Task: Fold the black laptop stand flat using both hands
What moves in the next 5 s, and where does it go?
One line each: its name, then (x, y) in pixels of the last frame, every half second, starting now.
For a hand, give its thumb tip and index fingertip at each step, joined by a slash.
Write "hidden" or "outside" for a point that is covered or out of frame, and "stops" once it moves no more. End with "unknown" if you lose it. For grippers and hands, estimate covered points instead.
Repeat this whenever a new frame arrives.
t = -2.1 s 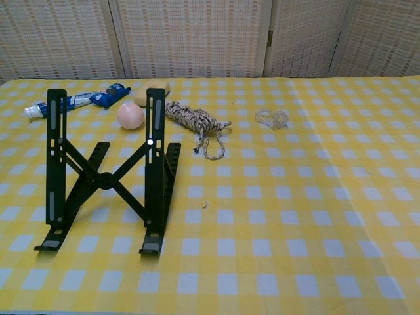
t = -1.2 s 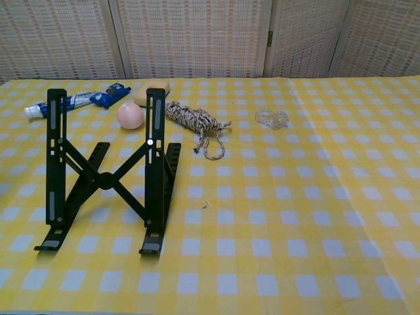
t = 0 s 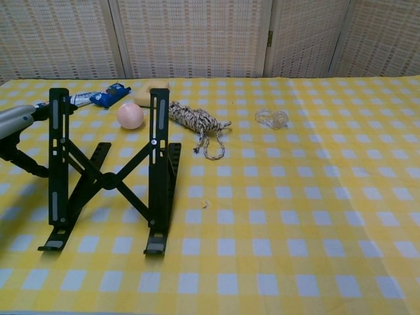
black laptop stand: (111, 174) (140, 178) (143, 176) (146, 178) (153, 179) (163, 174) (164, 179) (160, 189) (157, 194) stops
left robot hand: (51, 175)/(77, 107) (107, 174)/(120, 105) (93, 156)/(107, 95) (91, 158)/(104, 103) (104, 168)/(123, 119) (119, 146)/(136, 121) (105, 155)/(125, 135) (75, 181)/(103, 155) (62, 191)/(93, 164) stops
right robot hand: outside outside outside outside outside outside outside (419, 180)/(391, 81) (332, 208)/(277, 110) (250, 209)/(201, 122) (236, 204)/(193, 136)

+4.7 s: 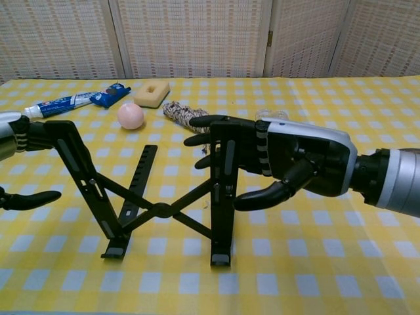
black laptop stand: (156, 196) (156, 197) (156, 198) (157, 203) (156, 206) stops
left robot hand: (62, 194)/(92, 166) (64, 190)/(93, 167) (66, 187)/(94, 169) (67, 190)/(96, 172) (68, 200)/(99, 175) (75, 218)/(104, 186) (91, 226)/(111, 202) (100, 226)/(113, 210) (100, 227)/(112, 212) (101, 227)/(112, 213) (98, 229)/(125, 200)
right robot hand: (234, 203)/(189, 122) (238, 204)/(196, 145) (245, 202)/(203, 166) (255, 204)/(210, 177) (256, 199)/(203, 147) (257, 179)/(202, 114) (259, 173)/(208, 111) (259, 176)/(210, 117) (260, 180)/(212, 120) (262, 192)/(214, 127) (264, 228)/(213, 142)

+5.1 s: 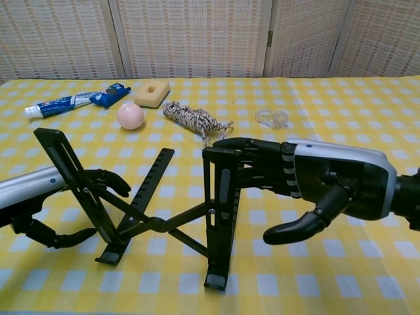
black laptop stand: (155, 209) (155, 209) (159, 196) (178, 210) stops
left robot hand: (96, 230)/(129, 196) (73, 203)/(108, 159) (63, 187)/(90, 133) (65, 171)/(98, 127) (75, 151)/(107, 109) (101, 169)/(136, 117) (126, 175)/(160, 125) (133, 178)/(165, 129) (135, 179)/(166, 129) (135, 181)/(163, 131) (138, 183)/(166, 134)
right robot hand: (264, 238)/(213, 146) (207, 219)/(180, 129) (193, 176)/(188, 102) (226, 117)/(238, 56) (276, 135)/(265, 39) (295, 199)/(246, 114) (274, 219)/(245, 184) (263, 221)/(235, 189) (247, 222)/(222, 195) (237, 222)/(213, 196) (231, 222)/(208, 197)

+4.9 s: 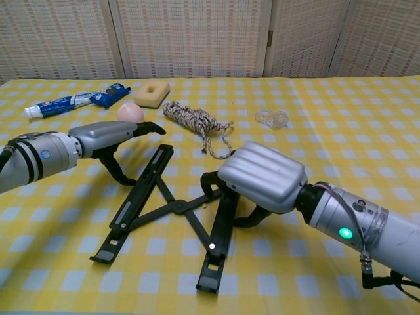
black laptop stand: (178, 211) (177, 210) (174, 210) (173, 210) (173, 212) (173, 213) (173, 213) (174, 213) (182, 211) (188, 205) (194, 204)
left robot hand: (138, 183)/(165, 133) (140, 185)/(167, 135) (144, 186)/(172, 137) (151, 188)/(179, 138) (144, 178)/(170, 125) (121, 162)/(144, 107) (102, 152)/(124, 97) (92, 148)/(112, 93) (92, 147)/(111, 92) (93, 146)/(113, 90) (91, 140)/(110, 83)
right robot hand: (232, 222)/(210, 198) (225, 218)/(202, 193) (216, 216)/(192, 190) (205, 216)/(181, 189) (206, 217)/(159, 172) (219, 224)/(150, 178) (220, 227)/(147, 193) (211, 224)/(141, 195) (209, 218)/(151, 194) (210, 204)/(169, 184) (223, 192)/(159, 150)

